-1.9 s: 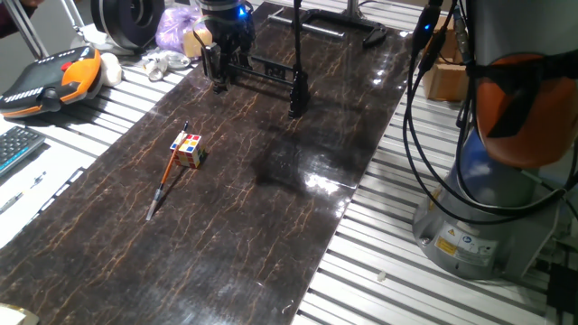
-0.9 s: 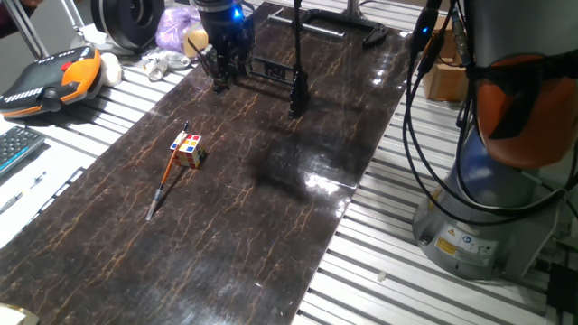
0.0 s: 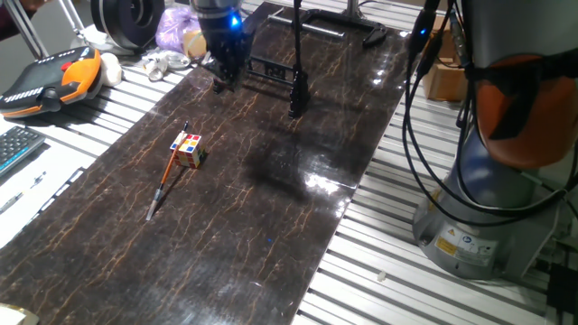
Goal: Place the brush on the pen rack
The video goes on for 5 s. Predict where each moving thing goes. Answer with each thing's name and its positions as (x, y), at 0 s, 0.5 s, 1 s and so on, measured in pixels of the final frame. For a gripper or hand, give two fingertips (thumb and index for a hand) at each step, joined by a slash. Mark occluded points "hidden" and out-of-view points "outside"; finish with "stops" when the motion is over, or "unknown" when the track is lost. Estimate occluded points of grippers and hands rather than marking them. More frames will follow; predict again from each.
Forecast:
human hand: outside (42, 5)/(49, 2) (40, 9)/(46, 6) (38, 12)/(45, 11) (38, 16)/(44, 16) (38, 17)/(44, 18) (38, 15)/(44, 16) (42, 6)/(49, 6) stops
gripper: (232, 87)/(233, 87) (222, 101)/(223, 101) (213, 113)/(213, 113) (207, 124)/(207, 124) (201, 134)/(201, 134) (198, 138)/(199, 138) (197, 140)/(197, 140) (197, 140)/(198, 140) (197, 140)/(197, 140) (194, 141)/(195, 141) (185, 150)/(185, 150)

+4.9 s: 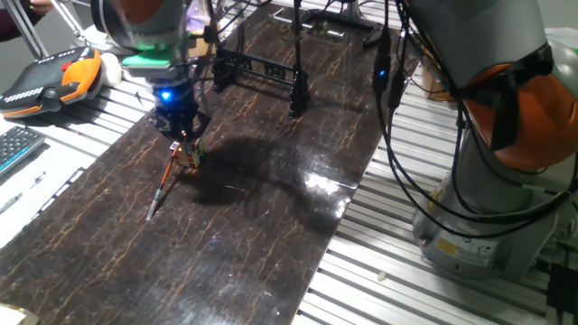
gripper: (186, 148)/(187, 148) (177, 156)/(177, 156) (170, 162)/(170, 162) (168, 165)/(168, 165) (161, 165)/(174, 167) (157, 168)/(176, 171) (157, 171)/(175, 175) (158, 173)/(175, 176) (159, 174)/(174, 177) (164, 175)/(168, 176) (166, 171)/(168, 171)

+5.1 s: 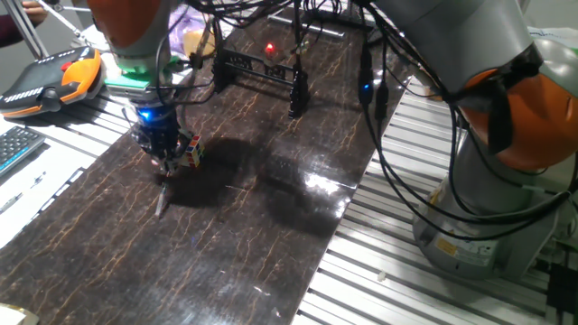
orange-handled brush: (169, 167) (174, 148) (182, 131) (187, 123) (194, 113) (198, 110) (200, 109) (200, 105) (202, 87) (207, 61) (211, 46)
gripper: (166, 168)/(168, 168) (170, 150)/(172, 151) (178, 133)/(180, 134) (185, 123)/(188, 123) (194, 114)/(196, 115) (198, 112)/(200, 112) (198, 112)/(200, 112) (198, 112)/(200, 112) (202, 91)/(205, 91) (208, 65)/(211, 65) (213, 53)/(215, 53)

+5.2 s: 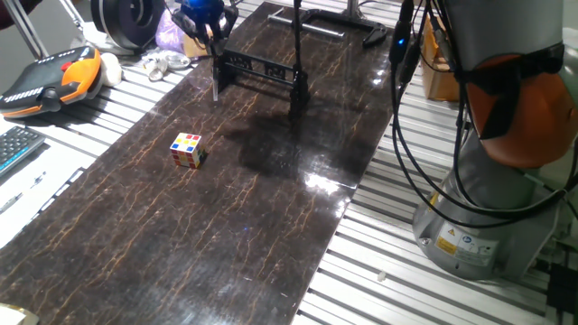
gripper: (214, 51)/(216, 51) (216, 47)/(218, 47) (216, 45)/(219, 45) (215, 46)/(217, 46) (215, 46)/(217, 46) (215, 39)/(217, 39) (211, 40)/(213, 40) (212, 40)/(215, 40) (214, 42)/(217, 42) stops

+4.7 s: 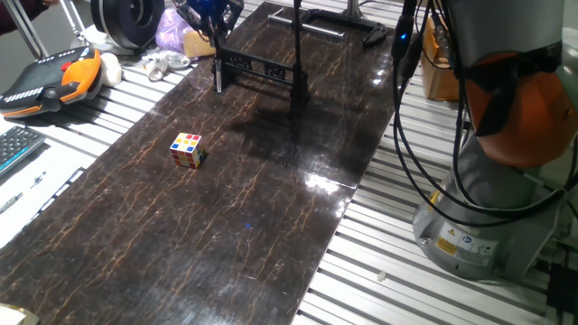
gripper: (217, 44)/(219, 44) (218, 44)/(220, 44) (219, 43)/(221, 43) (220, 42)/(222, 42) (220, 43)/(222, 43) (220, 42)/(223, 42) (223, 43)/(226, 43) (219, 42)/(232, 42) (218, 39)/(228, 39) (216, 37)/(216, 37) (221, 50)/(221, 50)

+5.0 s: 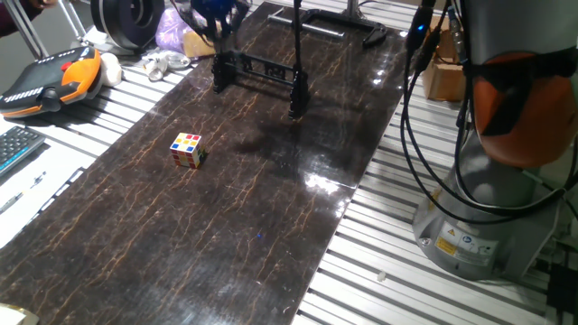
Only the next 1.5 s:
gripper: (221, 50)/(221, 50) (230, 58)/(230, 58) (234, 57)/(234, 57) (235, 58)/(236, 58)

